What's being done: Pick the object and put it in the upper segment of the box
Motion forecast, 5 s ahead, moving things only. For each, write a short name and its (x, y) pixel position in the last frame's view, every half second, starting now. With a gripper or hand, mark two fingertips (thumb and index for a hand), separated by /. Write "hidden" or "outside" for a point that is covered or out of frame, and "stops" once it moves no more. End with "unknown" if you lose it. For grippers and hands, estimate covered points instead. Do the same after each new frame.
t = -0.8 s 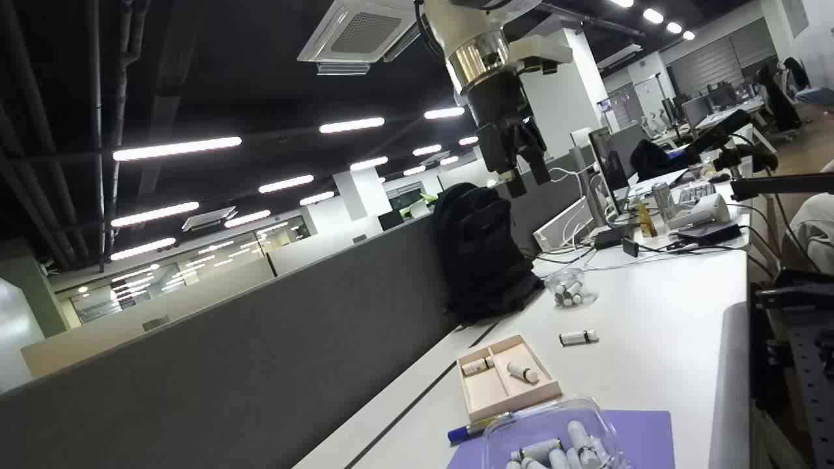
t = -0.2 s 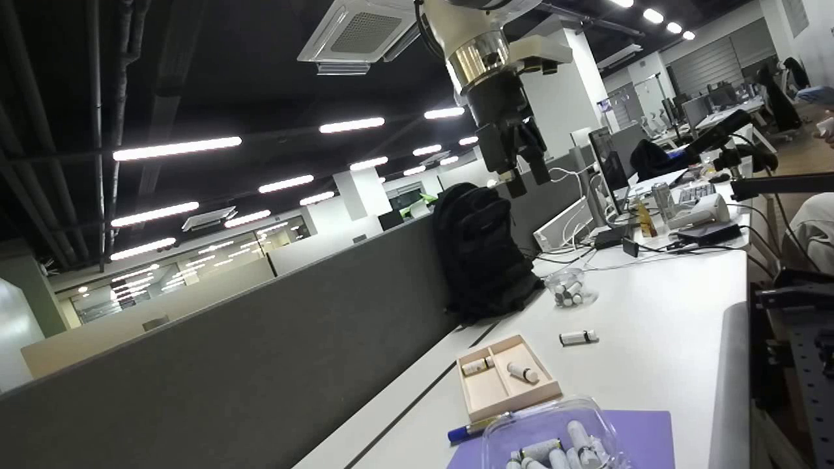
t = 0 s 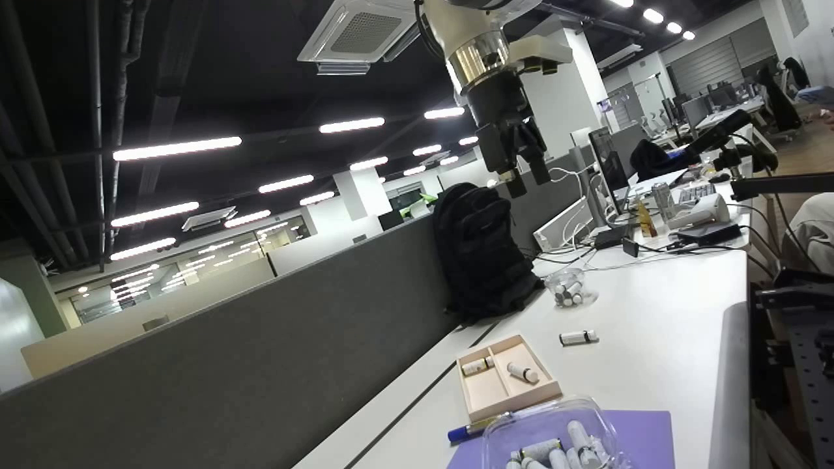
operator's hand: (822, 116)/(817, 124) (812, 136)/(804, 147) (801, 156)/(789, 169) (788, 168)/(776, 180) outside outside (818, 136)/(805, 155) (820, 155)/(807, 167) outside outside outside
gripper: (541, 183)/(519, 195) (529, 187)/(507, 200) (540, 222)/(515, 237) (563, 242)/(540, 259) (559, 251)/(547, 268) (556, 253)/(546, 267) (562, 265)/(553, 281) (570, 289)/(562, 307) (576, 307)/(569, 325) (580, 319)/(575, 335) (581, 330)/(580, 336)

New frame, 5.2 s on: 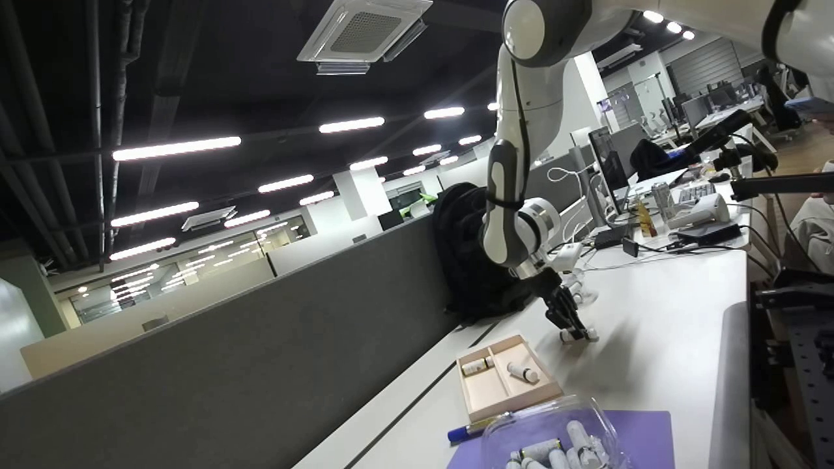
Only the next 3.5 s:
small white tube with black band: (579, 335) (561, 335) (516, 322) (500, 342) (485, 363) (479, 380) stops
operator's hand: outside (815, 128)/(798, 142) (788, 137)/(771, 149) (787, 143)/(771, 155) (786, 150)/(770, 162) (784, 144)/(766, 158) (783, 110)/(762, 125) (790, 86)/(769, 102)
gripper: (581, 331)/(579, 336) (566, 331)/(564, 336) (521, 319)/(519, 324) (496, 335)/(494, 340) (480, 362)/(478, 367) (479, 370)/(474, 379) (479, 348)/(467, 362) (486, 290)/(471, 299)

